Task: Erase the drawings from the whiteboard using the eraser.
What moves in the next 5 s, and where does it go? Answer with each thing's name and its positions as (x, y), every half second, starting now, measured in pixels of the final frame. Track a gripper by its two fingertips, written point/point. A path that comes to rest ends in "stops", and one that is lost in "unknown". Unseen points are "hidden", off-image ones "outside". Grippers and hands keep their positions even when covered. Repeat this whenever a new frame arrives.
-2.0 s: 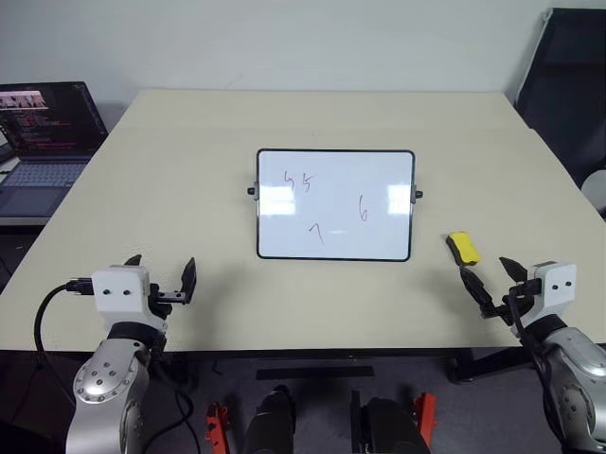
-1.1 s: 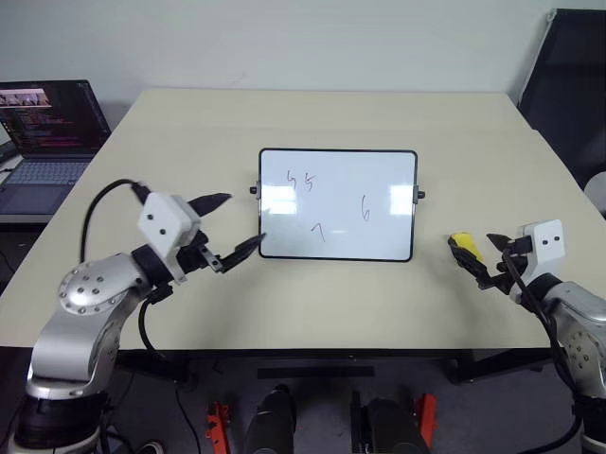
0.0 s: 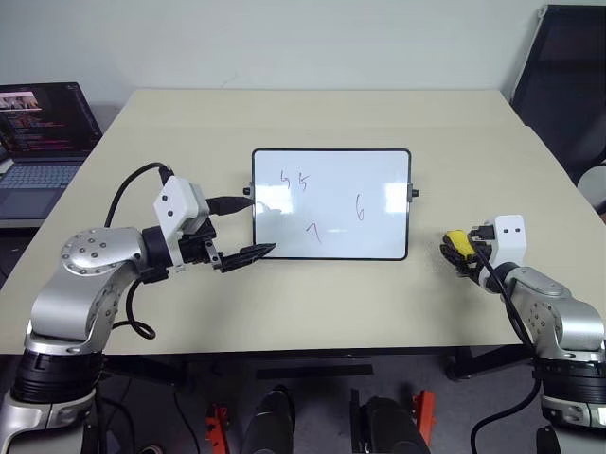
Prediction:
yellow and black eraser: (462, 248) (459, 245) (408, 216) (375, 201) (366, 208) (369, 209) (374, 206) (369, 230) (383, 249) (331, 230) (319, 244)
left gripper: (256, 201)/(276, 244) (254, 226)/(275, 266) (256, 223)/(276, 262) (259, 221)/(278, 260) (259, 220)/(278, 260) (259, 220)/(278, 260) (259, 221)/(278, 260) (249, 228)/(271, 264) (205, 237)/(236, 265) (205, 235)/(236, 264) (214, 234)/(243, 265)
right gripper: (440, 245)/(472, 236) (449, 248)/(470, 241) (398, 220)/(415, 210) (367, 208)/(382, 195) (360, 215)/(372, 201) (364, 217)/(374, 201) (368, 214)/(379, 199) (365, 238)/(372, 221) (372, 258)/(386, 242) (329, 239)/(336, 222) (317, 253)/(319, 234)

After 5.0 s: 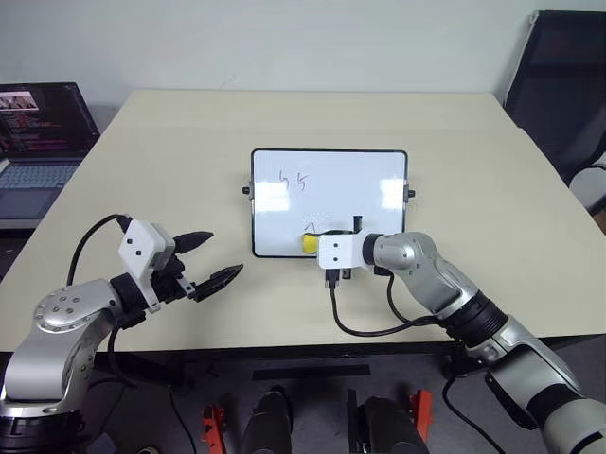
yellow and black eraser: (319, 244) (317, 234) (310, 234) (328, 224) (353, 232) (356, 223) (309, 189) (293, 176) (292, 184) (280, 190) hidden
left gripper: (214, 234)/(243, 265) (217, 232)/(246, 263) (219, 233)/(249, 264) (213, 226)/(244, 256) (203, 215)/(237, 242) (187, 199)/(225, 222) (187, 184)/(224, 209) (194, 184)/(230, 210) (195, 184)/(231, 211) (196, 185)/(232, 213) (200, 188)/(234, 217)
right gripper: (317, 253)/(319, 234) (315, 243)/(315, 224) (309, 243)/(310, 224) (325, 233)/(331, 216) (345, 239)/(360, 227) (347, 230)/(365, 219) (302, 196)/(316, 183) (288, 184)/(297, 168) (290, 193)/(293, 175) (279, 199)/(280, 181) (273, 200)/(272, 182)

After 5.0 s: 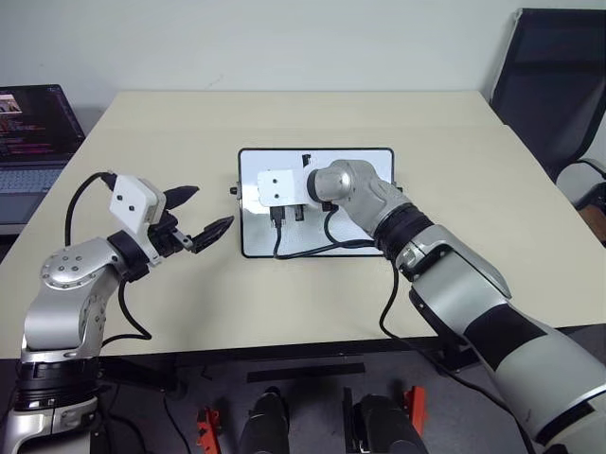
yellow and black eraser: hidden hidden (281, 184) (276, 190) (275, 184) (276, 190) hidden hidden (254, 168) (260, 180) (275, 163)
right gripper: (273, 200)/(272, 182) (276, 200)/(275, 182) (280, 193)/(280, 175) (276, 199)/(276, 181) (274, 193)/(275, 175) (276, 199)/(276, 181) (271, 184)/(272, 166) (256, 168)/(258, 150) (245, 176)/(244, 158) (253, 189)/(249, 172) (267, 170)/(266, 152)

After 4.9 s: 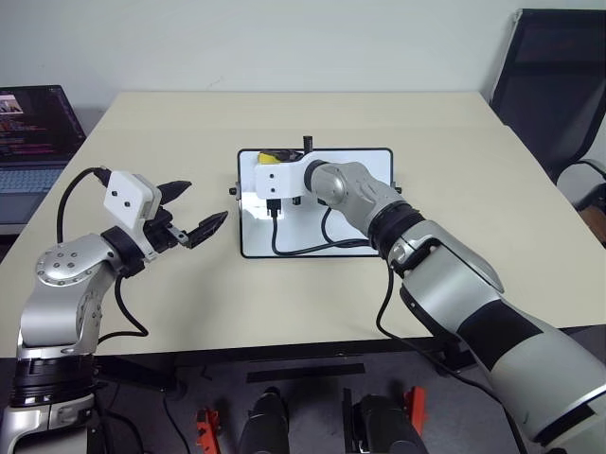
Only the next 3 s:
yellow and black eraser: (274, 162) (281, 166) (375, 239) (436, 248) (448, 246) (452, 247) (453, 247)
left gripper: (191, 183)/(228, 211) (193, 183)/(229, 212) (258, 196)/(283, 233) (317, 208)/(331, 251) (333, 213)/(344, 257) (279, 224)/(301, 260) (172, 257)/(219, 265)
right gripper: (264, 168)/(262, 151) (277, 175)/(282, 157) (368, 246)/(382, 232) (428, 252)/(445, 241) (435, 250)/(462, 236) (434, 238)/(469, 227) (447, 266)/(488, 259)

